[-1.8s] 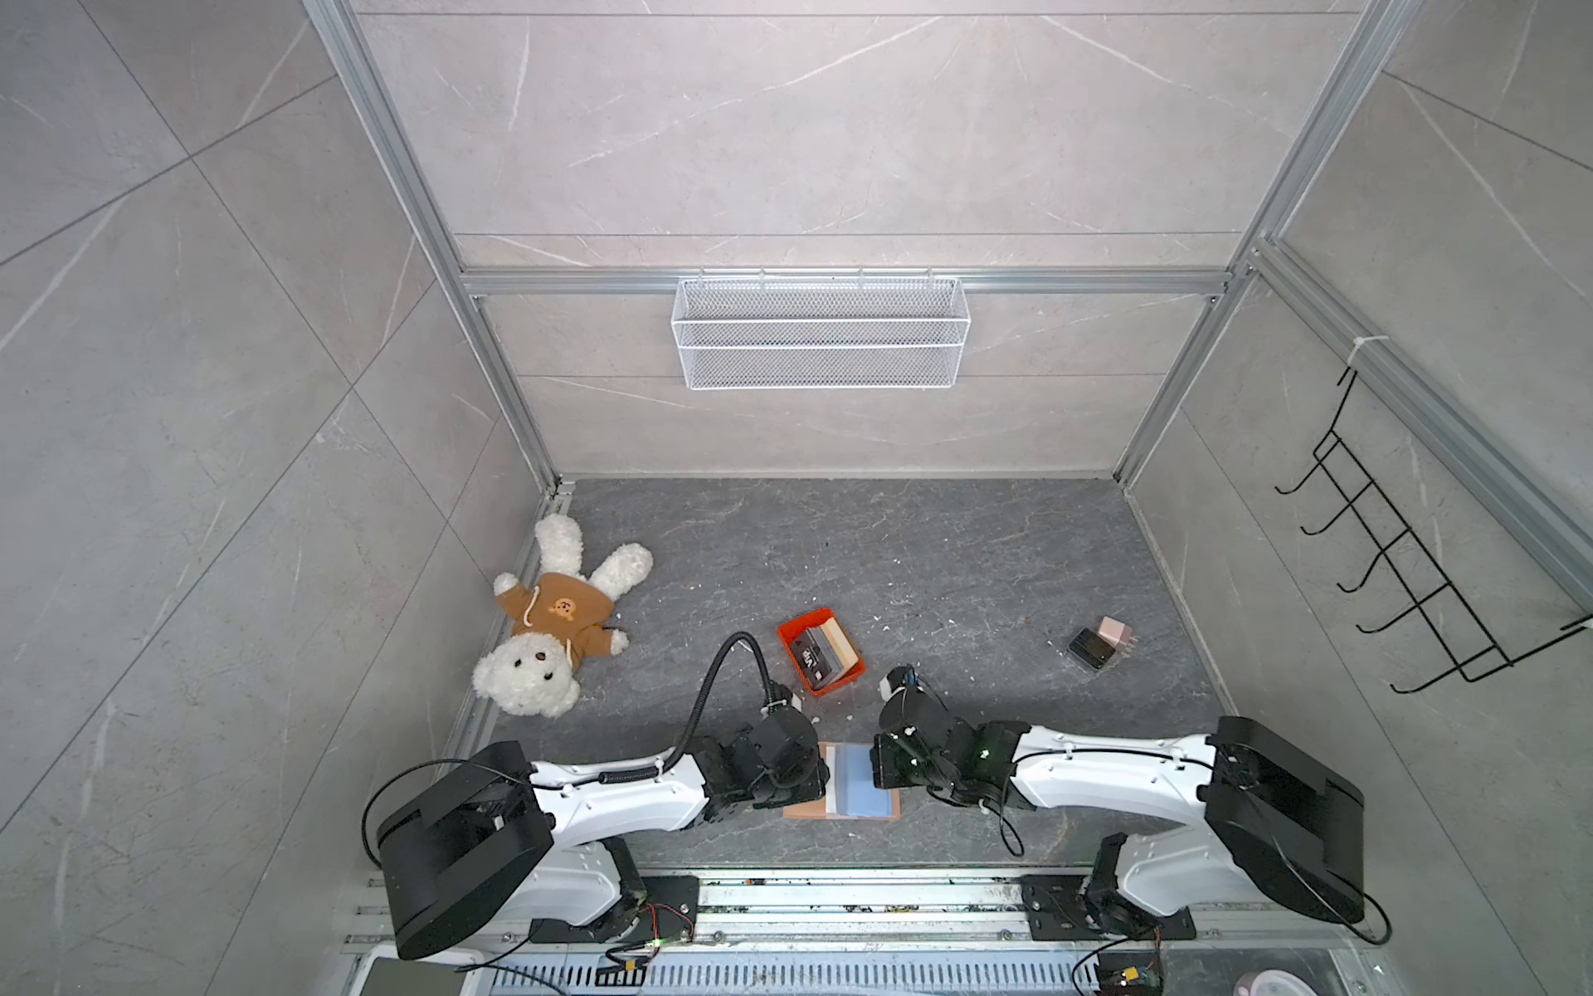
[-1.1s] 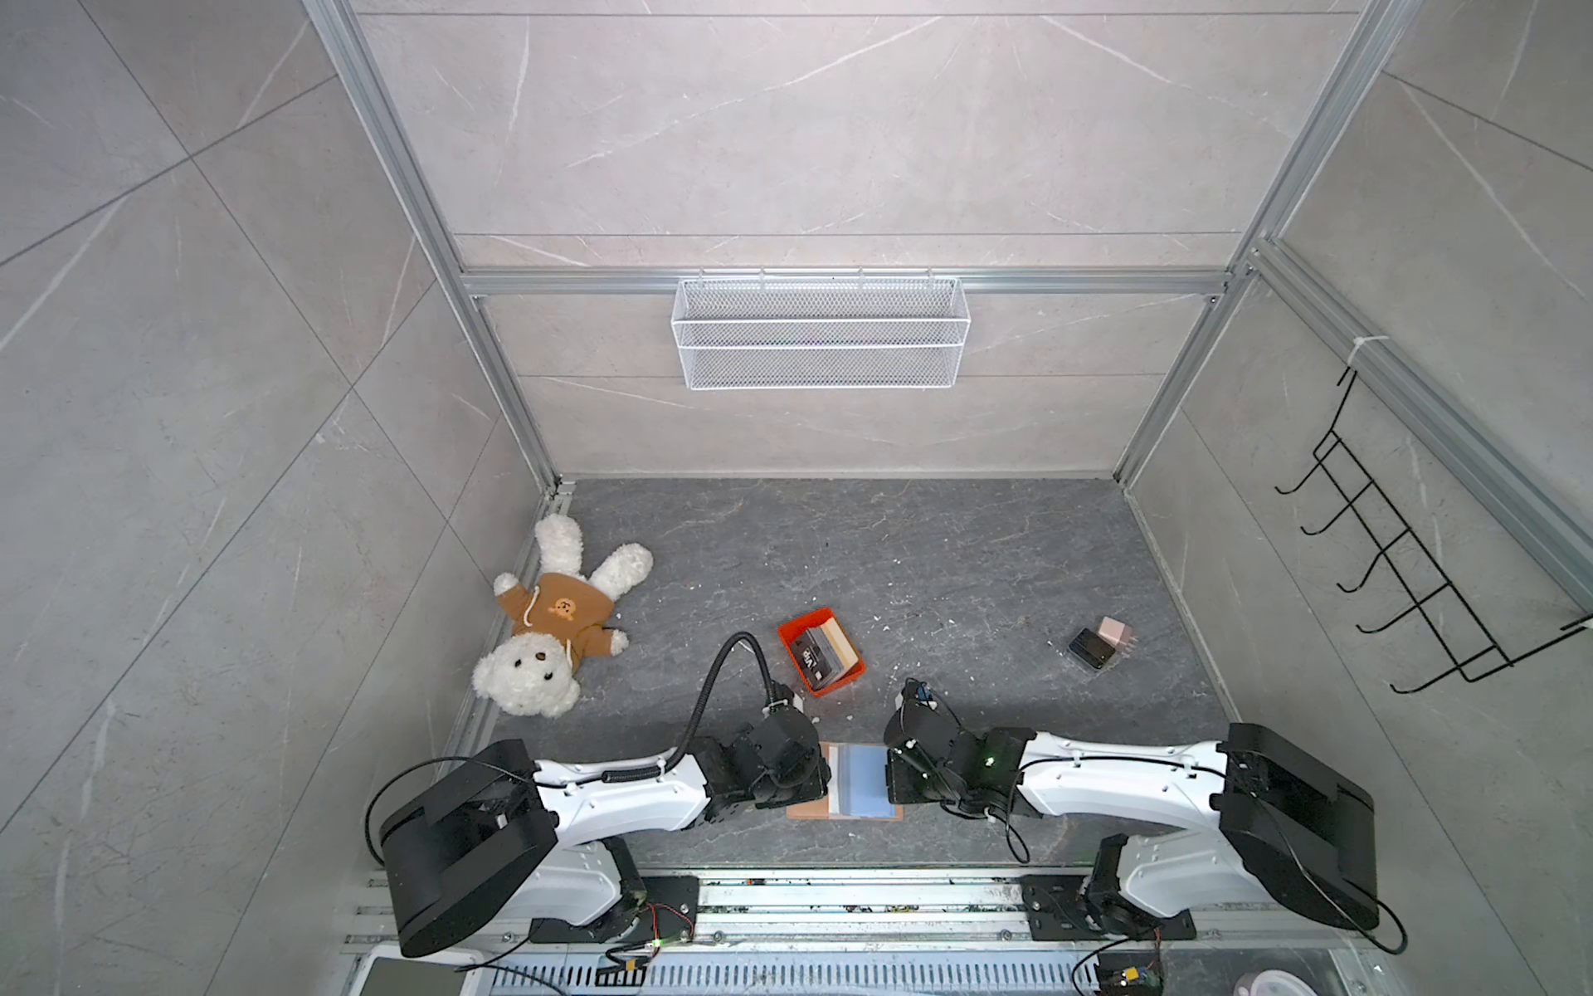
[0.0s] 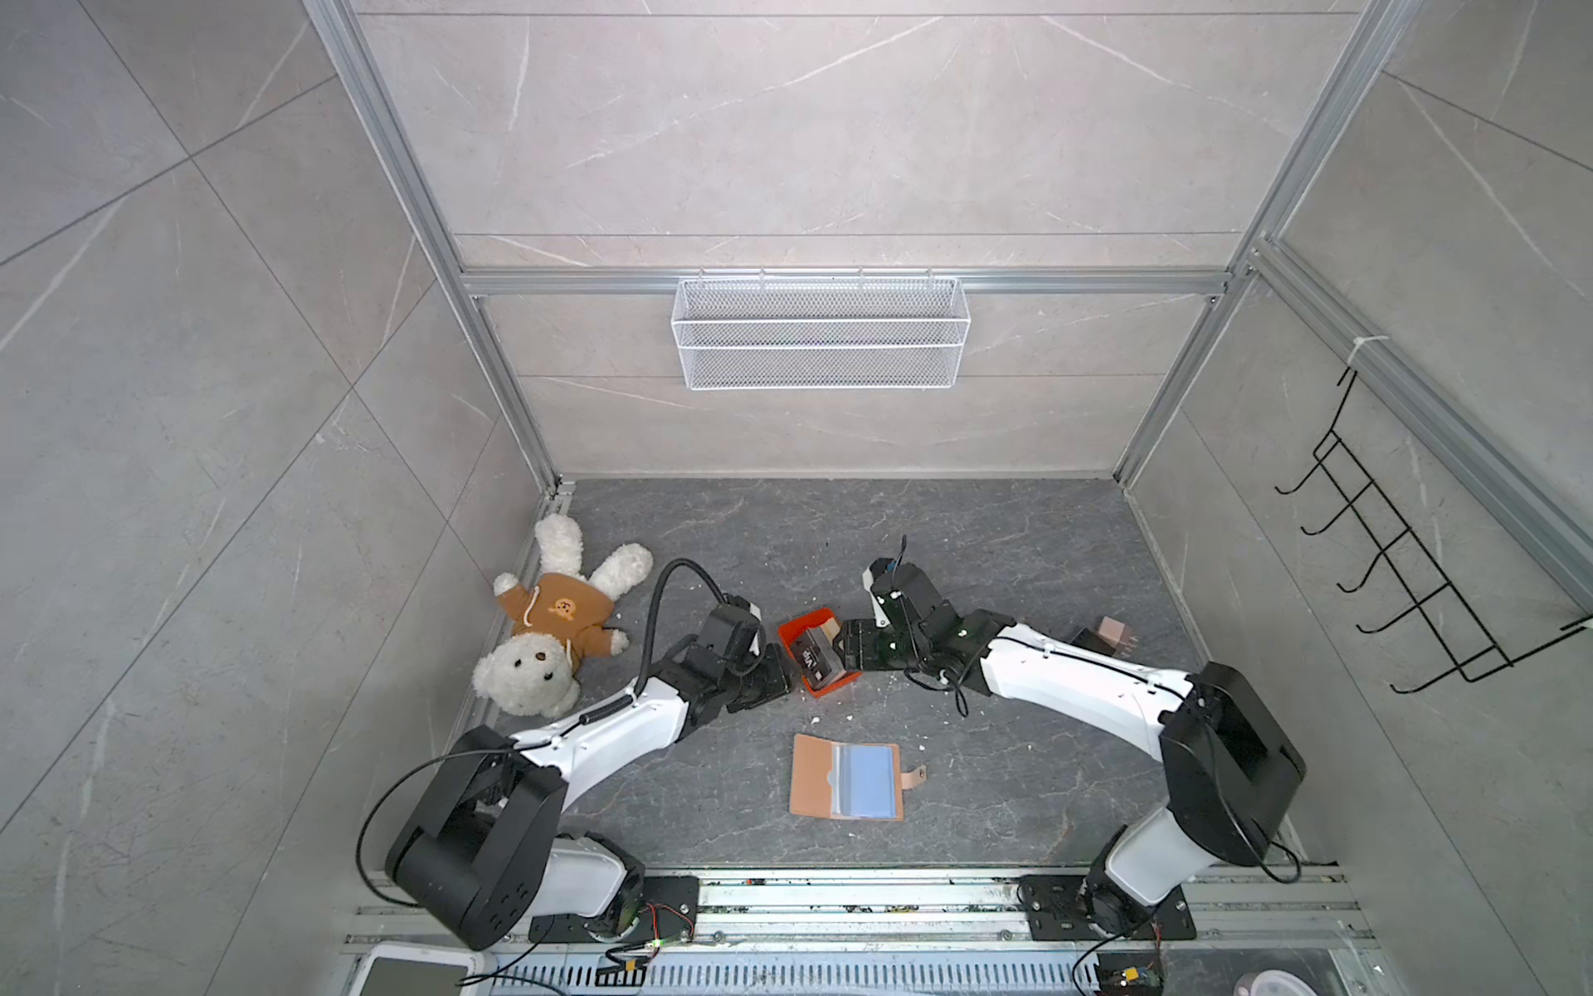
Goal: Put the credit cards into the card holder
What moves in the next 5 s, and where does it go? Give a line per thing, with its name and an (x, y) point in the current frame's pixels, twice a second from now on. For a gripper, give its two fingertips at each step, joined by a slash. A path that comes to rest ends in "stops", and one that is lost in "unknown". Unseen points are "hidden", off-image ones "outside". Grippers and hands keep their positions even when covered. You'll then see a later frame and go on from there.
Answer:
black credit card: (814, 657) (814, 657) (814, 657) (833, 668) (844, 675) stops
red card tray: (821, 652) (824, 652) (826, 652) (842, 665) (852, 672) stops
left gripper: (787, 690)/(784, 672) (814, 672)/(806, 655) (819, 672)/(811, 657) (828, 682)/(824, 667) stops
right gripper: (841, 655)/(834, 640) (841, 652)/(834, 637) (859, 672)/(854, 657) (863, 682)/(860, 665) (866, 685)/(863, 669) (866, 680)/(861, 665) (864, 677)/(859, 661) stops

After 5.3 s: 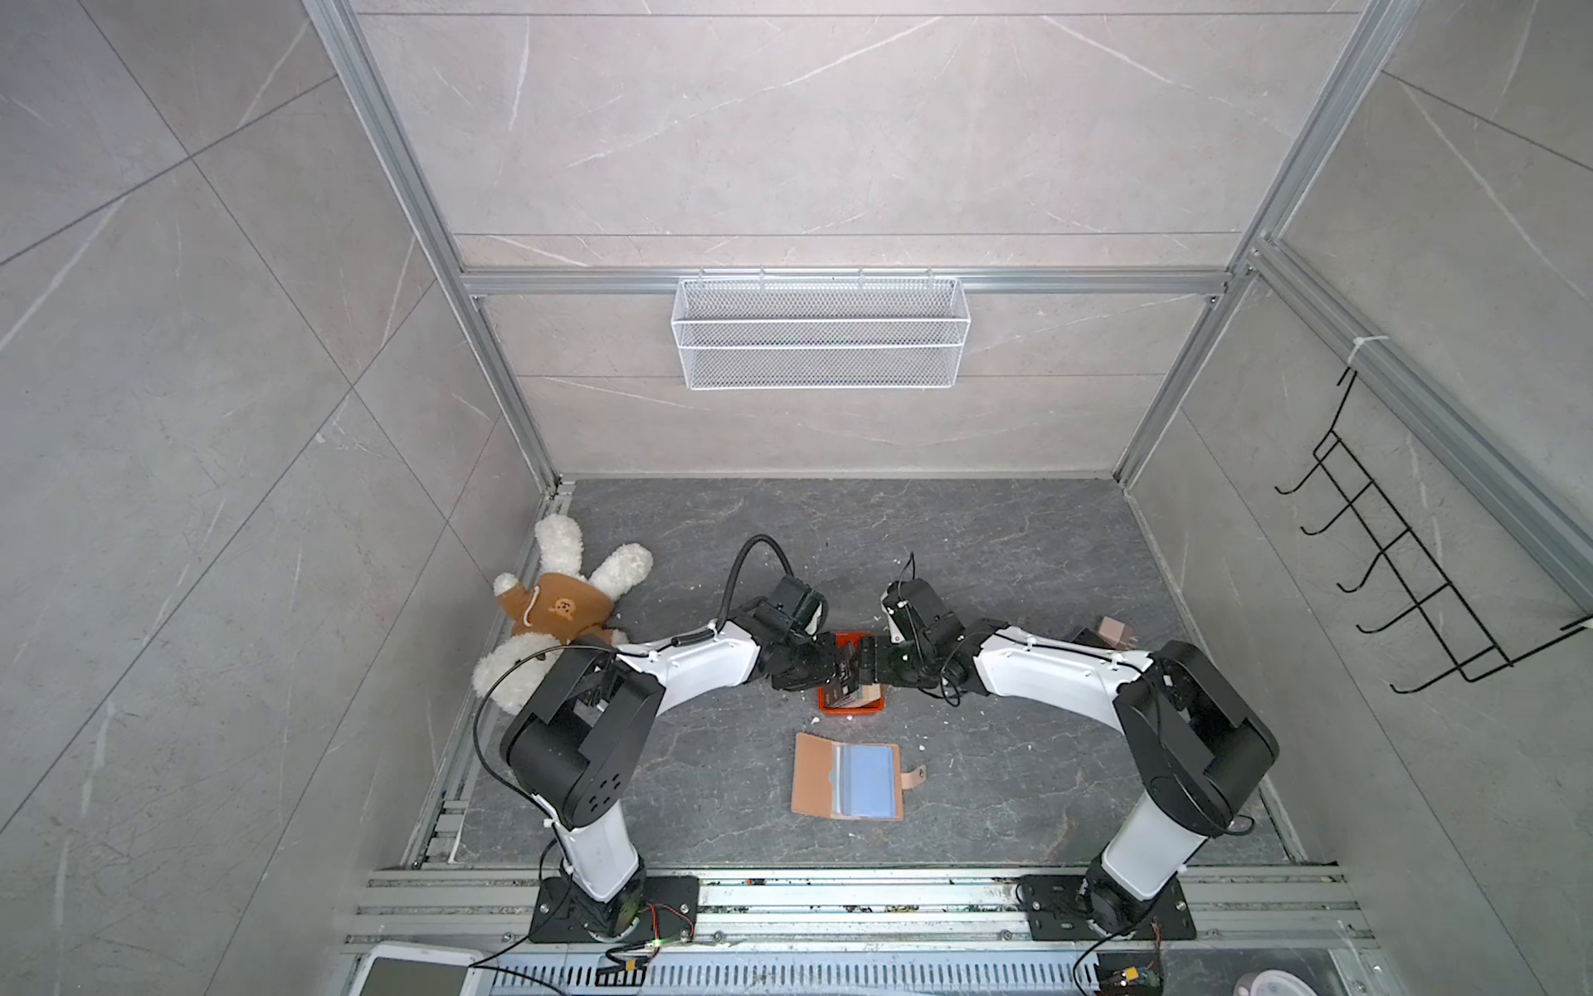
black credit card: (846, 670) (846, 670) (846, 670) (848, 670) (851, 669) (854, 668) (857, 668) (881, 681) (902, 697) (892, 698) (889, 697)
left gripper: (836, 680)/(836, 667) (839, 677)/(839, 667) (839, 677)/(839, 667) (839, 677)/(839, 667) (834, 680)/(834, 669) (826, 684)/(826, 671) (819, 688)/(819, 673) (820, 703)/(820, 684) (847, 706)/(843, 688) (874, 699)/(872, 687) (881, 697)/(881, 687)
right gripper: (859, 672)/(856, 655) (863, 669)/(860, 654) (869, 665)/(866, 652) (859, 670)/(857, 658) (859, 672)/(858, 660) (864, 672)/(863, 661) (870, 673)/(870, 663) (895, 687)/(895, 678) (913, 702)/(913, 695) (903, 705)/(903, 694) (900, 711)/(900, 696)

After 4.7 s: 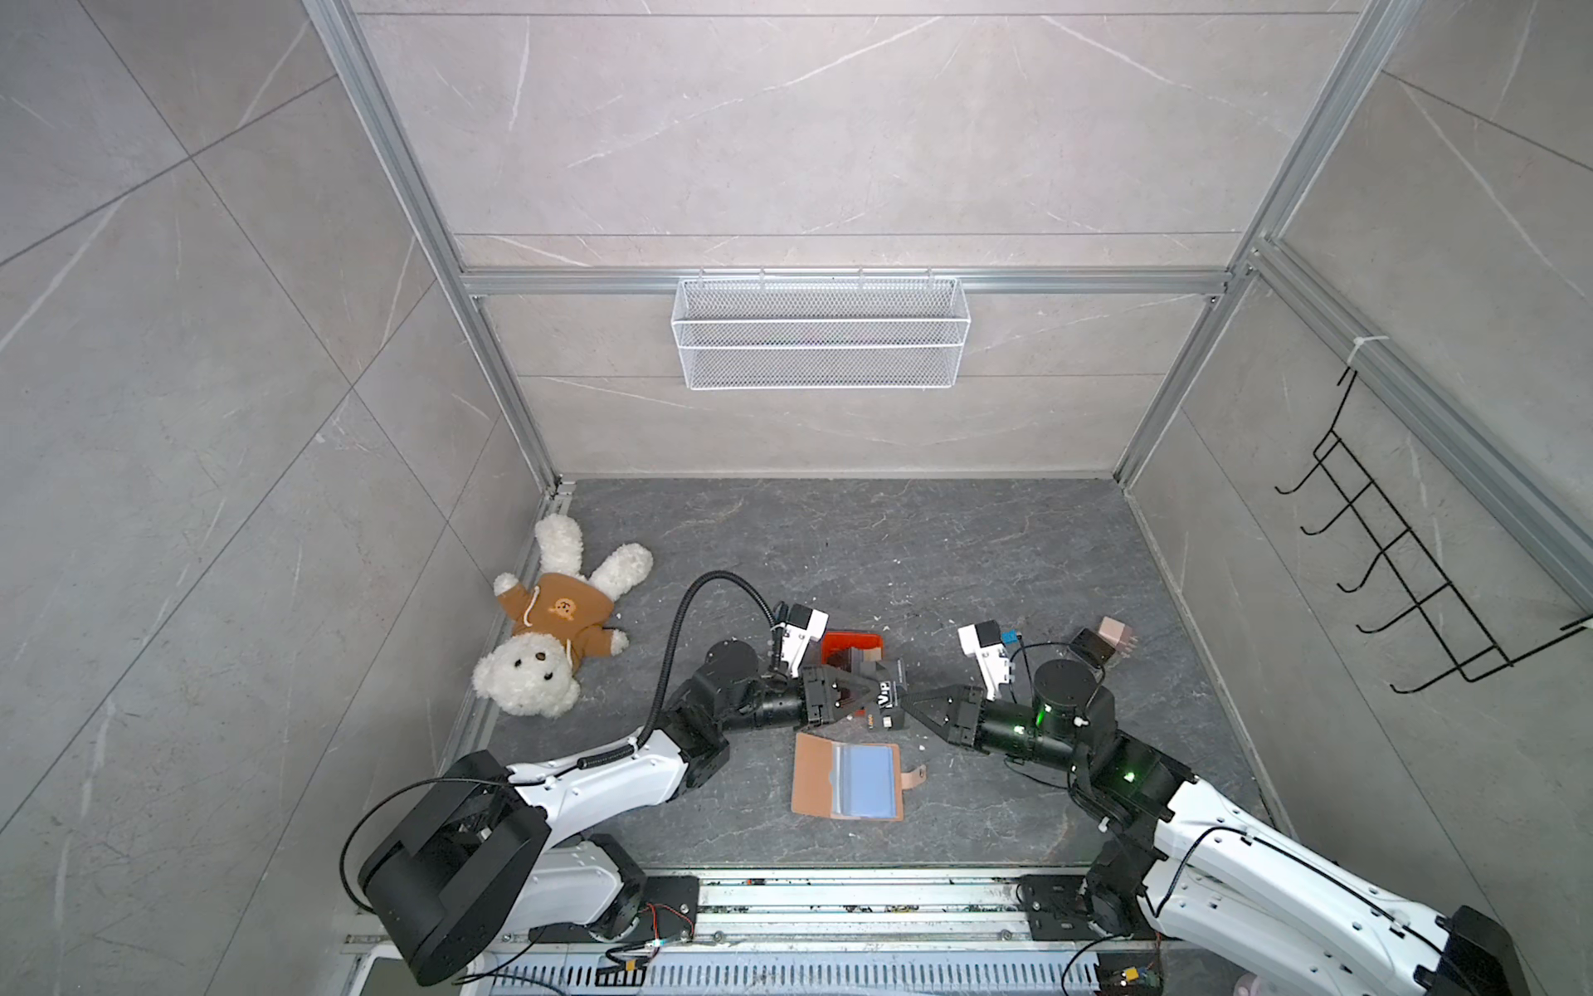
black credit card: (889, 697) (889, 697) (864, 712) (854, 727) (847, 738) (839, 749) (834, 753) (829, 755) (829, 759) (830, 768) (834, 772)
left gripper: (881, 697)/(881, 687) (881, 697)/(881, 687) (859, 715)/(859, 705) (846, 730)/(846, 720) (839, 738)/(839, 729) (832, 750)/(832, 740) (826, 755)/(826, 745) (821, 757)/(821, 747) (821, 761)/(821, 751) (822, 770)/(822, 760) (824, 774)/(824, 764)
right gripper: (899, 705)/(899, 692) (901, 715)/(901, 697) (884, 757)/(881, 747) (891, 762)/(889, 752) (893, 776)/(890, 764) (889, 777)/(886, 764) (880, 769)/(878, 757) stops

